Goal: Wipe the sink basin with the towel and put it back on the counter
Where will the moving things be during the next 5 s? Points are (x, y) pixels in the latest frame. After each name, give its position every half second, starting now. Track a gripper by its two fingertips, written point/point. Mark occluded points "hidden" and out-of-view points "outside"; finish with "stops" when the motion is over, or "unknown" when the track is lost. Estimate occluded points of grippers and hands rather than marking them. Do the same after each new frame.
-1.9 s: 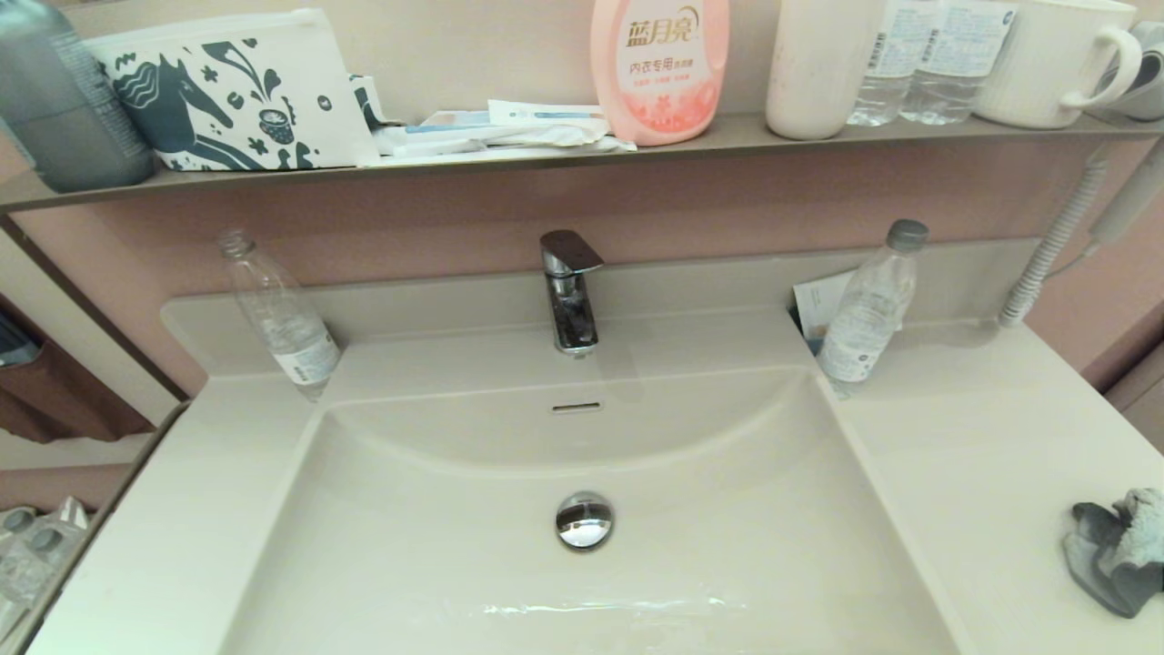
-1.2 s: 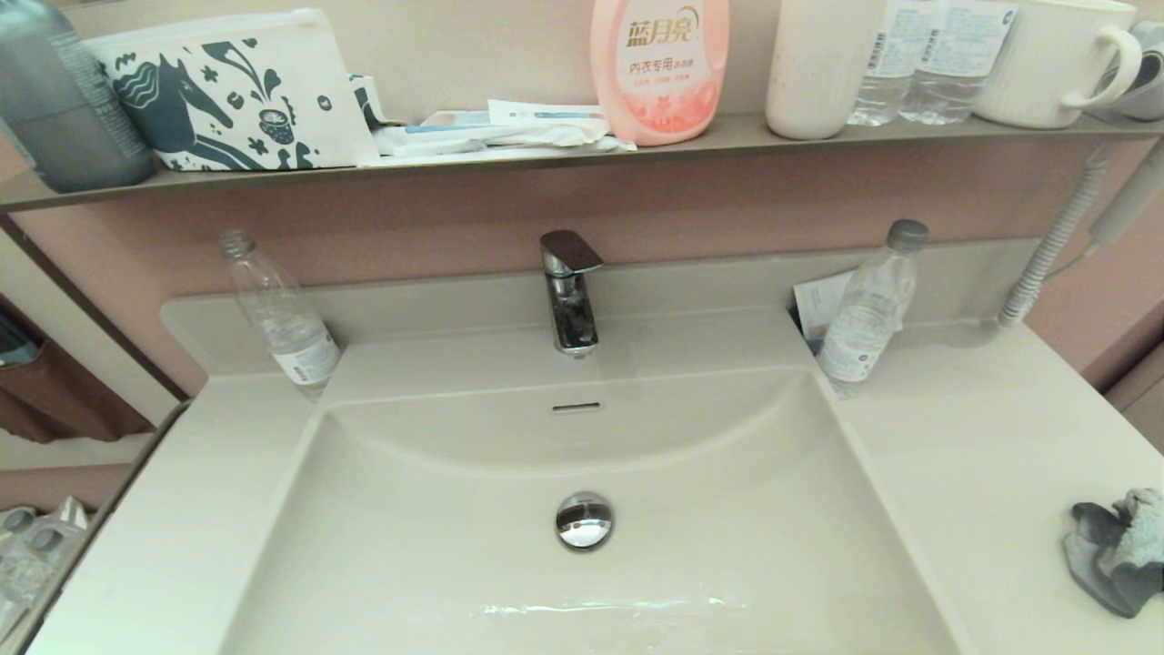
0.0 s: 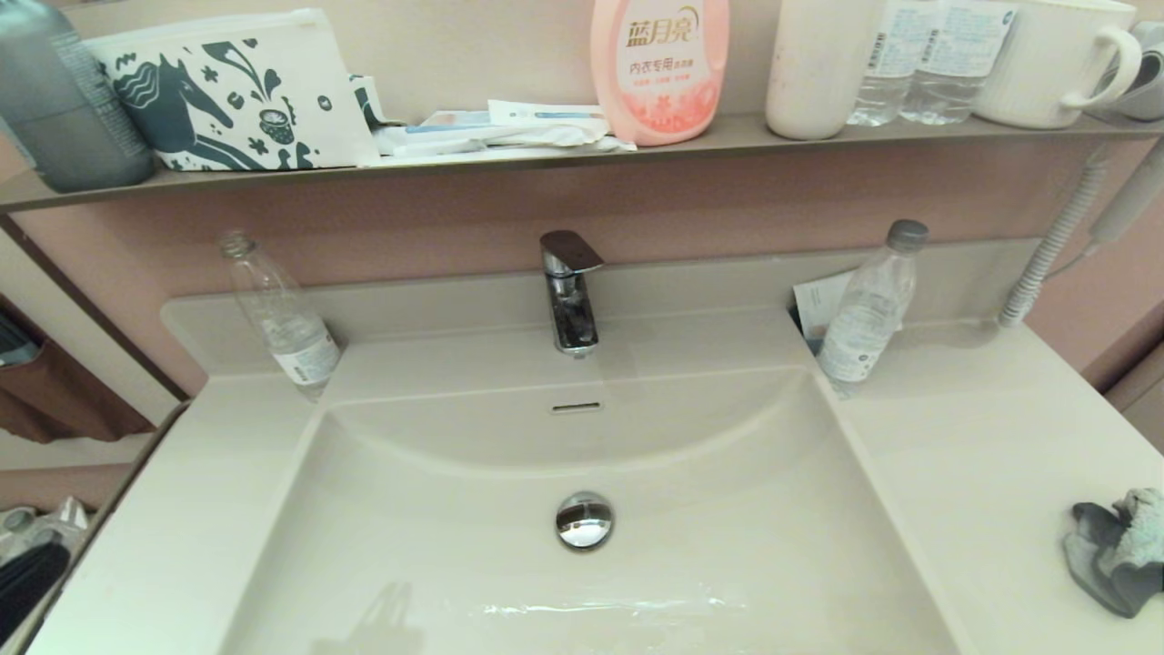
robot's left gripper: (41, 560)/(44, 561) (280, 352)/(281, 352) (496, 294)/(498, 294) (557, 295)/(559, 295) (549, 254)/(550, 254) (536, 246)/(538, 246) (561, 279)/(563, 279) (588, 296)/(590, 296) (572, 241)/(574, 241) (560, 249)/(562, 249) (534, 277)/(536, 277)

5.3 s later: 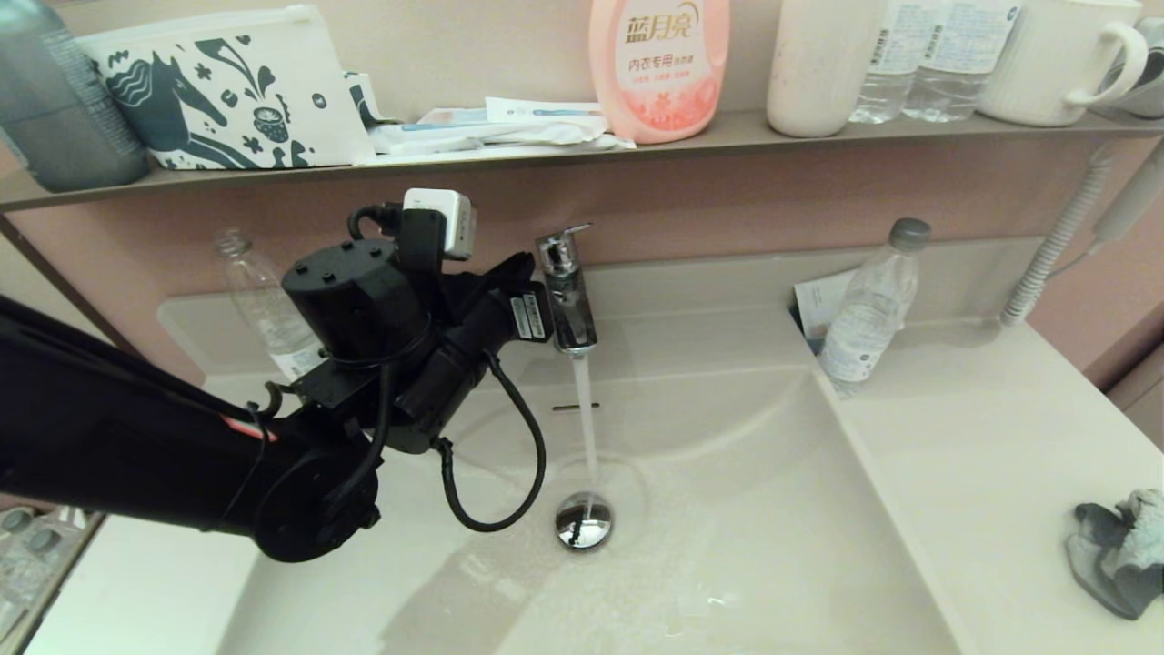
robot's left gripper: (525, 259)/(527, 259) (510, 235)/(512, 235) (499, 215)/(501, 215) (525, 205)/(527, 206) (553, 212)/(554, 213) (577, 228)/(579, 228) (587, 258)/(588, 258) (581, 264)/(583, 264) (490, 292)/(492, 293) (278, 305)/(280, 305) outside

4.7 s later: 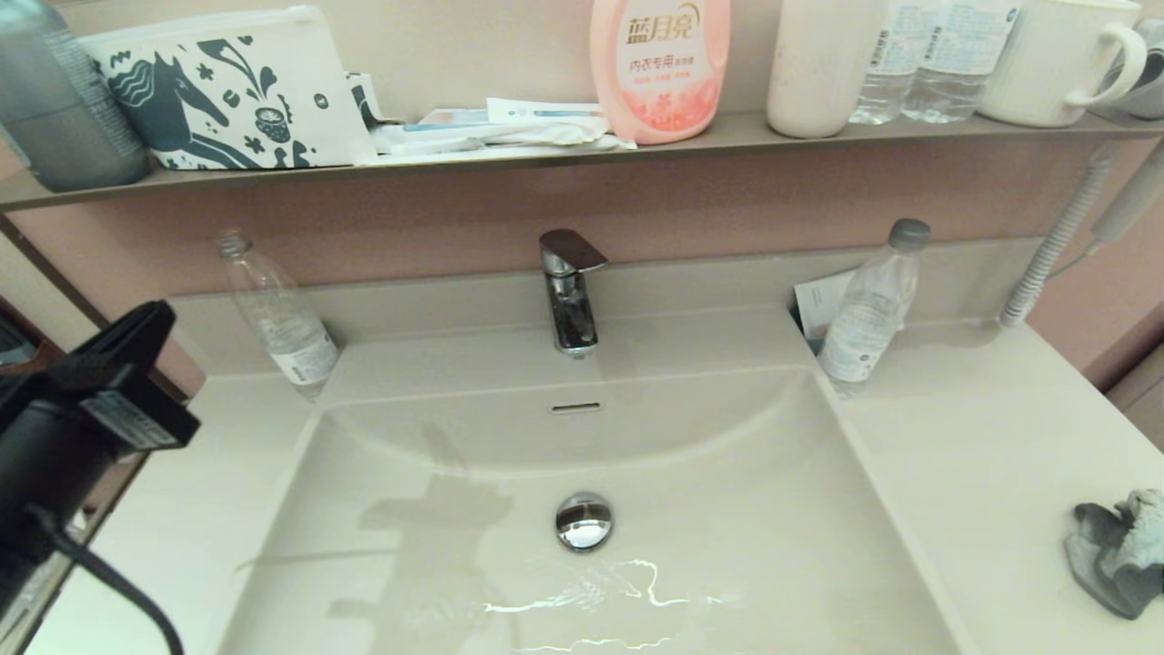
robot's left gripper: (165, 309)/(168, 309) outside outside outside outside outside stops

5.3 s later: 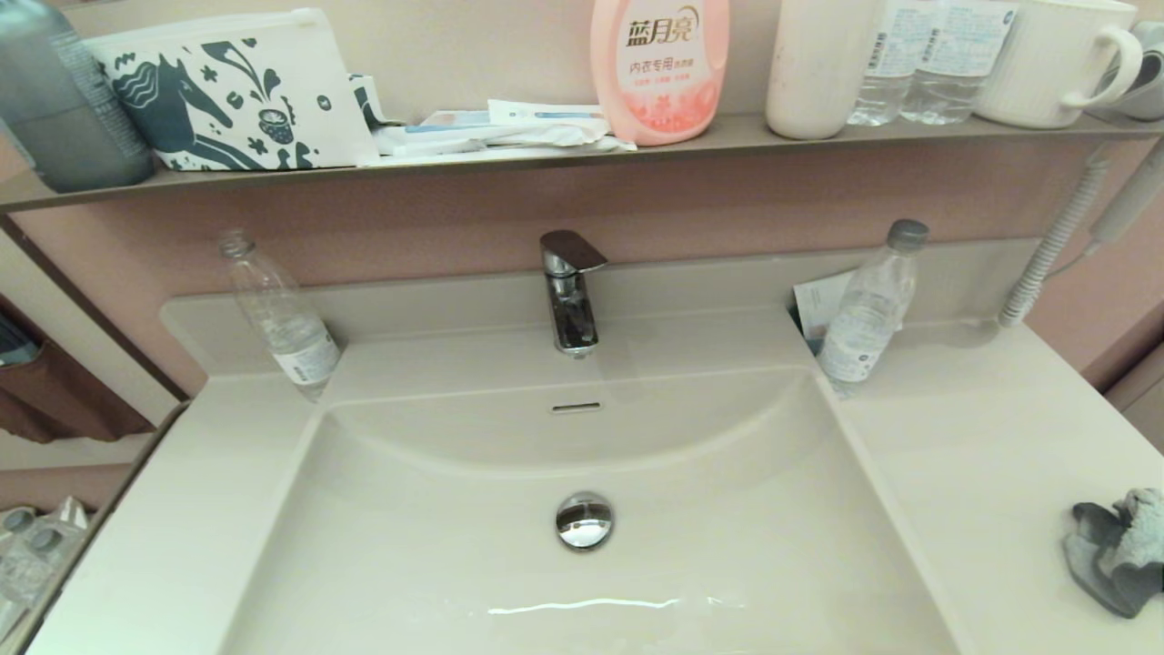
gray towel: (1120, 553) (1120, 553) (1120, 553) (1120, 553) (1120, 553) (1120, 551) (1125, 540) (1120, 511) (1009, 524) (879, 573) (802, 605)
robot's right gripper: outside outside outside (1134, 528)/outside (1107, 533)/outside (1099, 536)/outside (1150, 543)/(1162, 546) (1162, 470)/outside (1039, 466)/(1052, 469) (858, 547)/(871, 548) (807, 586)/(819, 585)

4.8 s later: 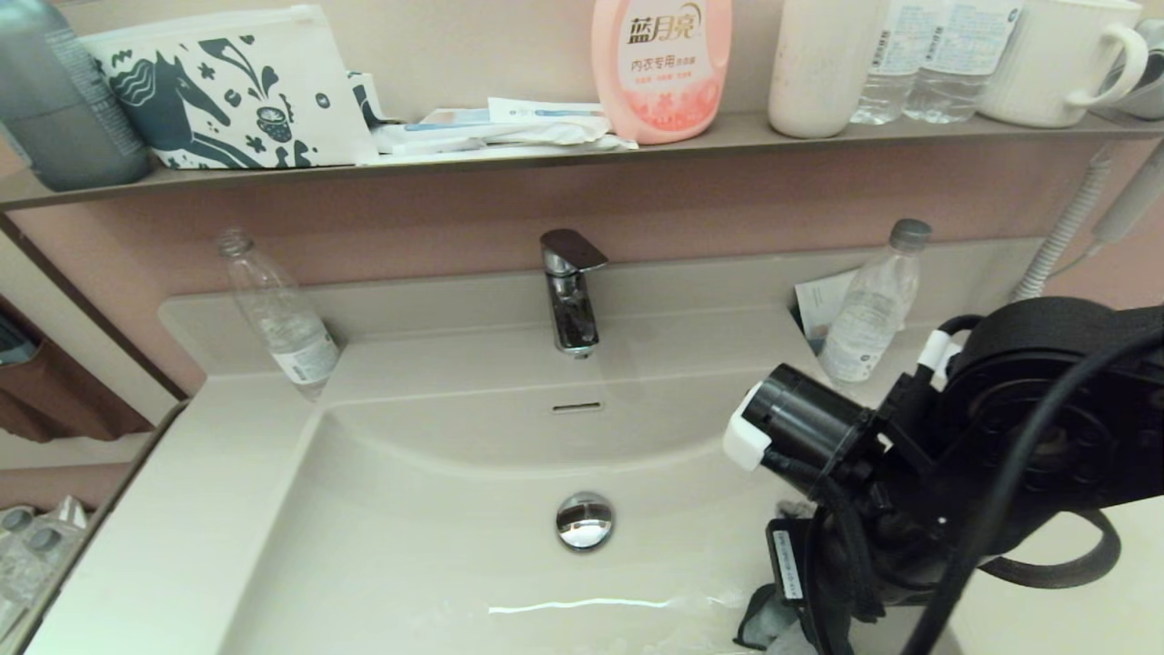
gray towel: (804, 597) (796, 615) (733, 619) (658, 623) (576, 630) (505, 628) (468, 611) (486, 563) (535, 518) (600, 493) (665, 526)
robot's right gripper: (802, 575)/(814, 575) (808, 596)/(819, 594) (744, 630)/(754, 630) (670, 641)/(680, 640) (579, 636)/(589, 634) (507, 635)/(517, 633) (470, 593)/(480, 591) (494, 531)/(503, 529) (551, 495)/(558, 493) (627, 511)/(635, 509) (712, 553)/(720, 551)

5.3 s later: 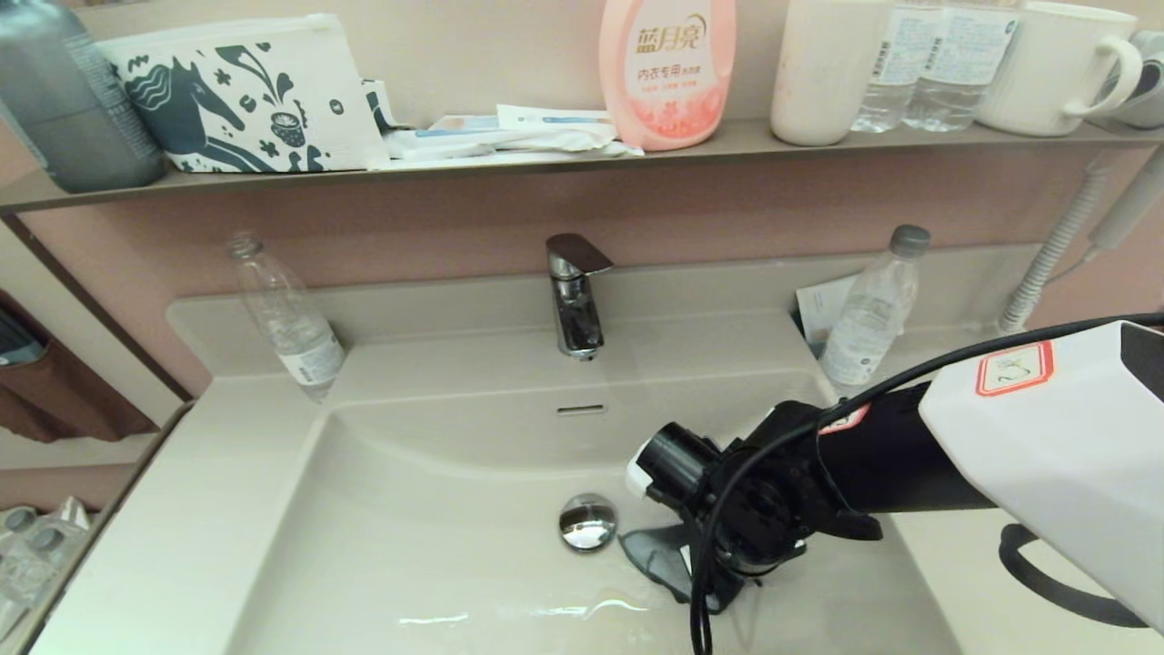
gray towel: (700, 551) (627, 601) (549, 593) (604, 572) (684, 555) (614, 558) (544, 561) (502, 563) (572, 557) (643, 552) (695, 548)
robot's right gripper: (747, 591)/(756, 588) (676, 631)/(684, 627) (595, 600)/(603, 596) (667, 575)/(675, 571) (734, 560)/(741, 557) (666, 584)/(675, 580) (563, 583)/(572, 581) (519, 529)/(526, 527) (572, 491)/(579, 489) (654, 500)/(662, 498) (748, 586)/(756, 581)

